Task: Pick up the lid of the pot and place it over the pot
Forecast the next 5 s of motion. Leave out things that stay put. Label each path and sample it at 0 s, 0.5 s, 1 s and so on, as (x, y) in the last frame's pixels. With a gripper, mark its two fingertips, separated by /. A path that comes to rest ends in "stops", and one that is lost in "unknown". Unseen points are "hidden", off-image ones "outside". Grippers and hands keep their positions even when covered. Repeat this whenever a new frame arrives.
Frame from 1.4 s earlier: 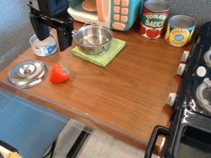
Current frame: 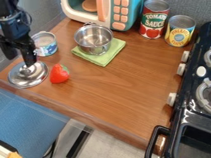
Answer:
silver pot lid: (28, 74) (27, 74) (27, 73) (26, 72) (23, 67) (46, 46) (73, 38) (96, 34) (100, 33) (100, 34) (97, 34)
black robot gripper: (12, 58)/(31, 65) (9, 64)/(29, 71) (13, 67)/(29, 73) (19, 70)/(26, 72) (18, 65)/(23, 67) (41, 42)/(46, 44) (68, 35)/(74, 36) (92, 31)/(98, 32) (95, 30)/(102, 31) (93, 29)/(102, 31) (86, 26)/(101, 30)

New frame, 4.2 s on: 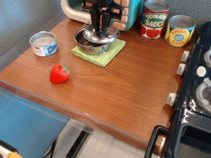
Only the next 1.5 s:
silver pot lid: (101, 33) (98, 34) (96, 35) (93, 36)
black robot gripper: (97, 30)/(104, 31) (90, 28)/(102, 30) (84, 25)/(100, 30) (78, 23)/(99, 29)

